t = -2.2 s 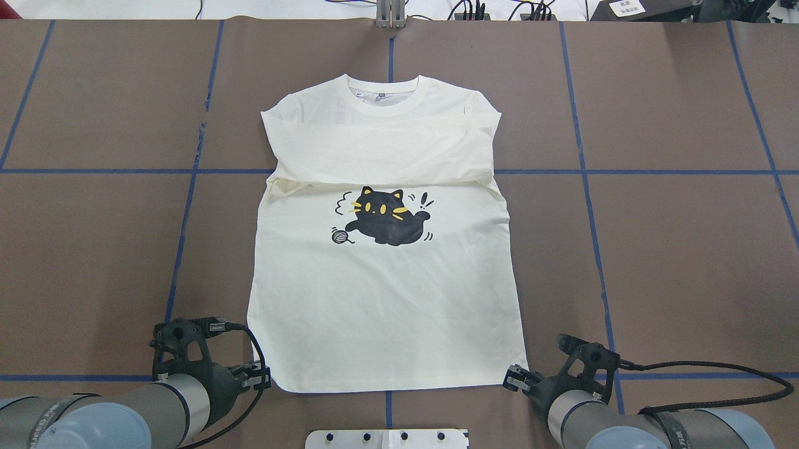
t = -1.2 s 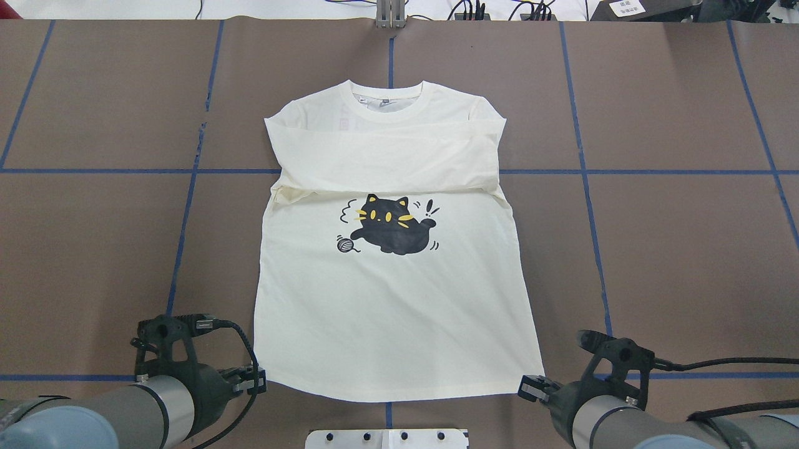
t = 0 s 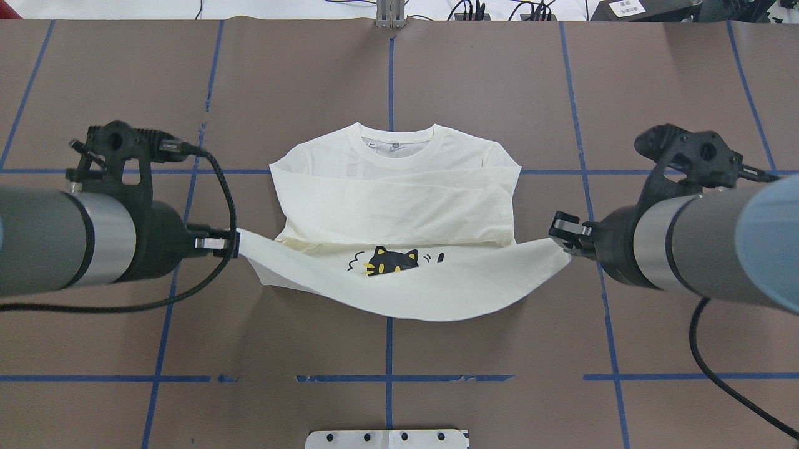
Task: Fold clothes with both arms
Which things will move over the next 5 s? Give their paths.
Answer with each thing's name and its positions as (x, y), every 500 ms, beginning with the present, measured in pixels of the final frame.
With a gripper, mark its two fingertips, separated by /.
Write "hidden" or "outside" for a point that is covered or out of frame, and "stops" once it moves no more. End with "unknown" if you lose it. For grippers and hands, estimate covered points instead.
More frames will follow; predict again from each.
white T-shirt with cat print: (396, 224) (396, 215) (396, 207) stops
robot's left gripper: (230, 239)/(232, 239) (236, 153)/(237, 153) (261, 130)/(262, 130) (271, 133)/(272, 133) (271, 137)/(274, 138) (248, 153)/(290, 161) (237, 222)/(279, 230) (249, 260)/(274, 264) (258, 273)/(281, 277) (262, 275)/(281, 278) (269, 275)/(285, 278)
robot's right gripper: (569, 245)/(570, 245) (556, 166)/(557, 167) (538, 153)/(539, 153) (525, 154)/(525, 154) (516, 155)/(528, 159) (505, 133)/(549, 142) (505, 128)/(553, 137) stops

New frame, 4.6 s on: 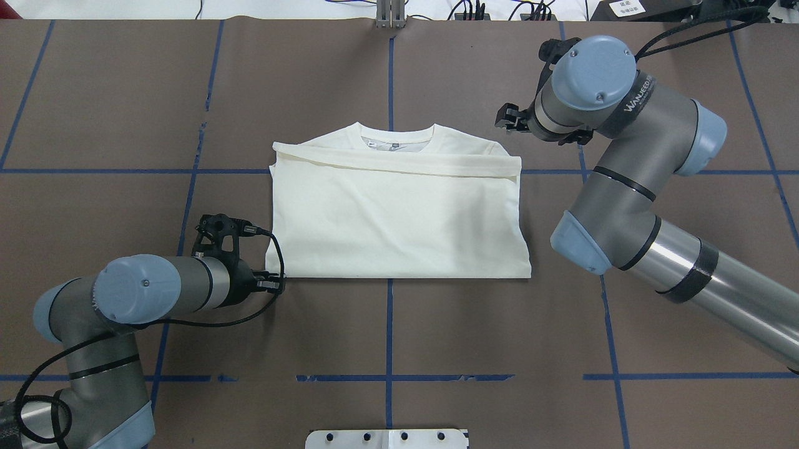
white T-shirt with cat print: (396, 207) (391, 205) (387, 203) (353, 198) (326, 177) (316, 162) stops
robot's left gripper: (264, 275)/(283, 278) (271, 276)/(283, 278) (269, 260)/(269, 260) (207, 181)/(208, 181) (219, 103)/(220, 104) (224, 67)/(232, 70) (216, 65)/(251, 79) (211, 73)/(249, 88) stops
robot's right gripper: (510, 129)/(558, 139) (511, 130)/(558, 139) (511, 130)/(558, 139) (507, 129)/(555, 139) (500, 128)/(548, 139) (484, 139)/(532, 152) (436, 149)/(480, 168) (392, 160)/(422, 176) (384, 183)/(407, 194) (382, 195)/(405, 205) (388, 200)/(399, 205)

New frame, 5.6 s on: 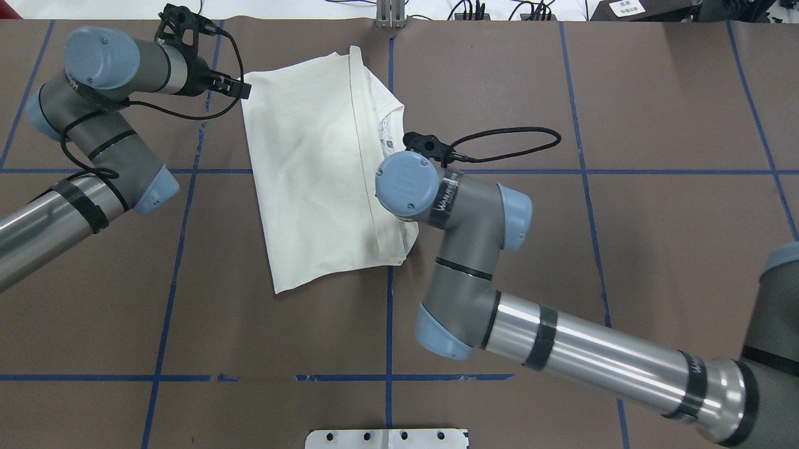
white T-shirt with cat print: (327, 171) (366, 204) (378, 216) (378, 216) (378, 216) (378, 216) (378, 216) (378, 216) (381, 218) (385, 221) (388, 223)
robot's left gripper: (210, 74)/(248, 90) (213, 74)/(251, 90) (213, 78)/(251, 94) (172, 113)/(214, 130) (126, 137)/(173, 154) stops
robot's right gripper: (411, 208)/(412, 209) (447, 258)/(449, 258) (450, 269)/(464, 272) (435, 275)/(483, 280) (418, 301)/(463, 294) (416, 309)/(448, 294) (410, 329)/(440, 312) (417, 325)/(432, 316) (424, 315)/(425, 314) (457, 303)/(458, 302) (483, 323)/(485, 322)

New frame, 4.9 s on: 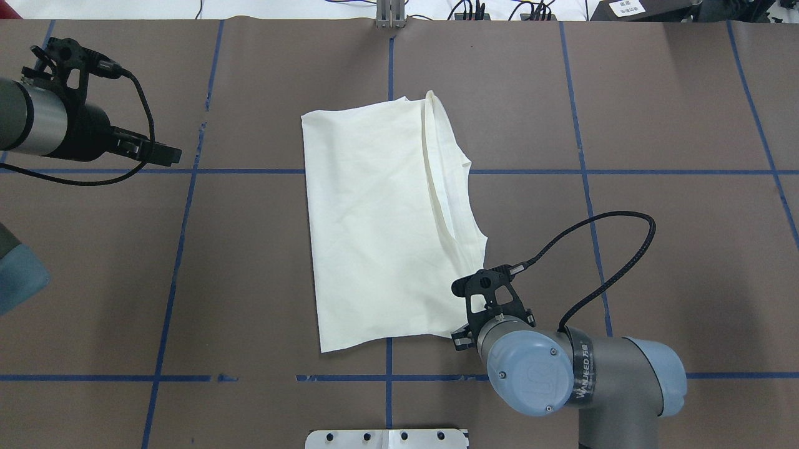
robot's left gripper: (131, 138)/(177, 156) (131, 139)/(178, 155) (164, 173)/(212, 178) (223, 242)/(270, 232) (287, 315)/(314, 298) (313, 342)/(336, 325) (313, 346)/(335, 329) stops
robot's right gripper: (483, 319)/(485, 318) (460, 322)/(489, 317) (438, 271)/(488, 272) (469, 238)/(516, 253) (478, 224)/(525, 243) stops

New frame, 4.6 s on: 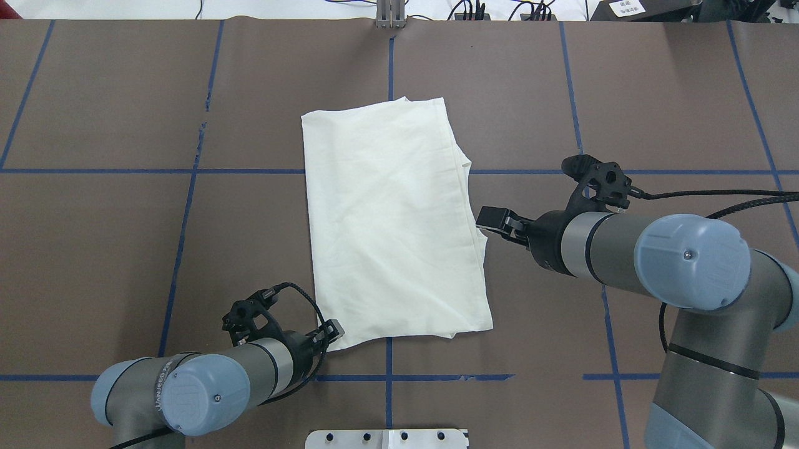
robot's left gripper: (316, 347)/(339, 331) (318, 347)/(340, 331) (324, 346)/(346, 331) (336, 338)/(337, 337) (338, 335)/(339, 334) stops
robot's right gripper: (481, 221)/(526, 242) (481, 221)/(526, 242) (481, 221)/(526, 242) (481, 222)/(525, 245) (474, 244)/(518, 271) (454, 268)/(491, 294) (450, 284)/(487, 308) (452, 296)/(488, 319) (454, 300)/(483, 319) (451, 298)/(477, 317) (453, 300)/(466, 309)

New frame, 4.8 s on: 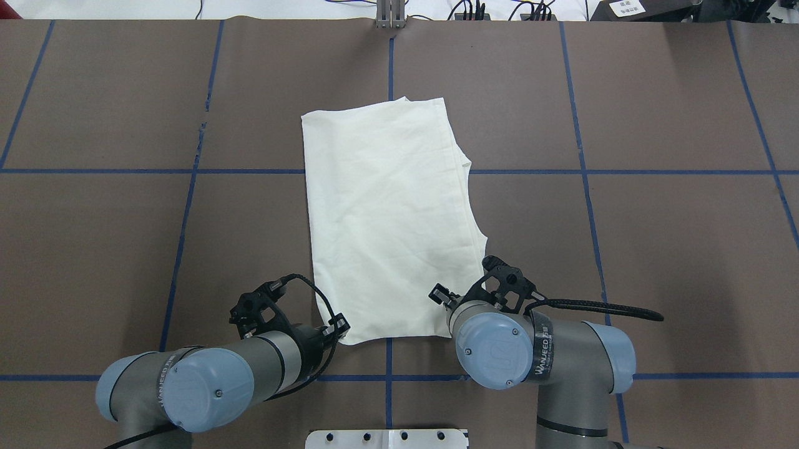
white T-shirt with cat print: (391, 224) (391, 224) (390, 233) (388, 258) (388, 266) (389, 253) (390, 242) (390, 234) (390, 225) stops
robot's left gripper: (340, 332)/(341, 331) (340, 332)/(341, 331) (341, 330)/(343, 329) (320, 341)/(322, 340) (305, 344)/(307, 343) (312, 264)/(314, 263) (317, 212)/(319, 211) (323, 203)/(325, 203) (323, 203)/(325, 202) (321, 209)/(326, 207) (298, 214)/(336, 208)
robot's right gripper: (449, 297)/(472, 314) (457, 302)/(461, 305) (455, 300)/(456, 301) (459, 313)/(461, 315) (470, 327)/(472, 328) (458, 262)/(460, 264) (443, 215)/(444, 217) (442, 189)/(444, 190) (433, 176)/(435, 177) (427, 167)/(433, 170) (403, 148)/(439, 163)

